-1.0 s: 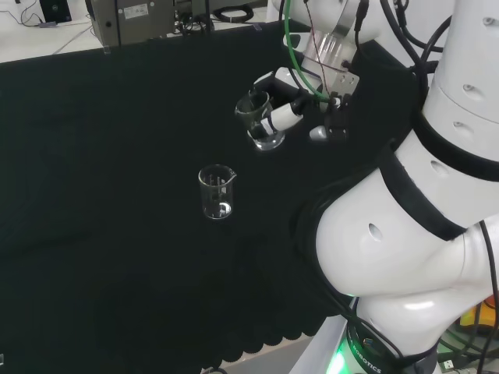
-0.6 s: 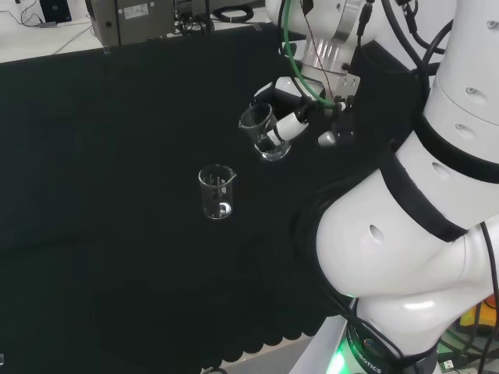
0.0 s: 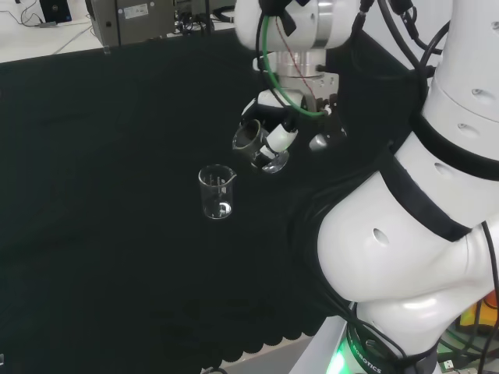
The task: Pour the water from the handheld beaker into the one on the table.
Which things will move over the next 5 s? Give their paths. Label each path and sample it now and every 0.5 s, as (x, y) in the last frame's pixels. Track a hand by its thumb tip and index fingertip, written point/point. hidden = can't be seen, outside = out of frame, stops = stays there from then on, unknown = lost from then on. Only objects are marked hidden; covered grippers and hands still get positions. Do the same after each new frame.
clear glass beaker: (260, 146) (249, 147) (234, 150) (234, 141) (248, 147) (254, 151) (254, 152) (248, 153) (242, 154) (239, 153) (238, 152)
white and black robot hand: (257, 163)/(244, 127) (246, 166)/(230, 130) (235, 168)/(215, 133) (235, 160)/(216, 126) (248, 167)/(230, 131) (254, 171)/(236, 134) (254, 172)/(236, 136) (248, 172)/(231, 137) (244, 172)/(227, 138) (242, 171)/(224, 138) (242, 169)/(223, 138)

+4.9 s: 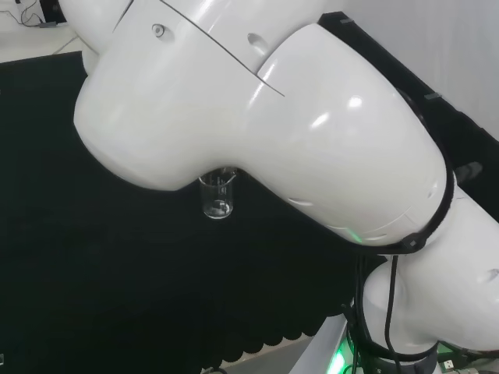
white and black robot hand: (242, 169)/(223, 138) (242, 168)/(222, 138) (242, 168)/(222, 138) (242, 167)/(222, 138) (242, 167)/(222, 138) (242, 166)/(222, 138) (242, 165)/(223, 137) (246, 162)/(226, 134) (250, 154)/(231, 124) (253, 148)/(234, 115) (254, 143)/(236, 109)

